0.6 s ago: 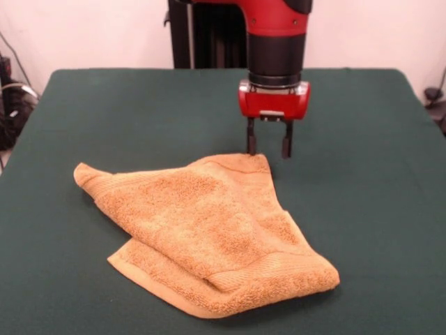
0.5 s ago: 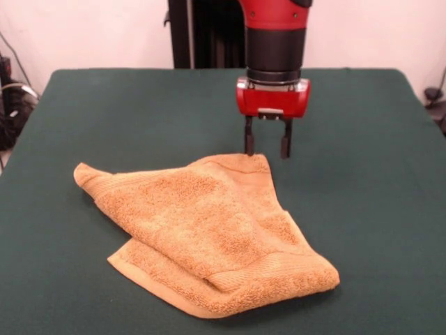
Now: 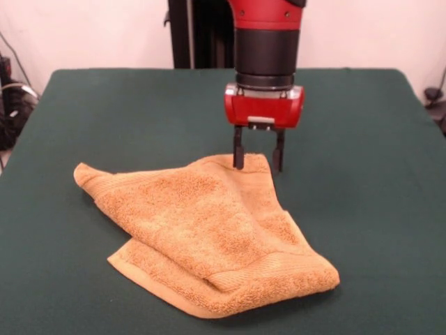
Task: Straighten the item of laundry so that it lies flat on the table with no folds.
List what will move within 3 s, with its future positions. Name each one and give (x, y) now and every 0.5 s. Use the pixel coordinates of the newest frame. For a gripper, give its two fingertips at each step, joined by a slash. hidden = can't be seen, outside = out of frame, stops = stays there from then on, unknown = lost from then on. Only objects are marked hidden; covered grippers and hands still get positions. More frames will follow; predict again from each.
gripper: (274, 171)/(246, 168) (268, 200)/(240, 196) (278, 187)/(251, 183) (292, 103)/(263, 100) (282, 100)/(253, 97) (276, 137)/(249, 134) (273, 163)/(249, 159)

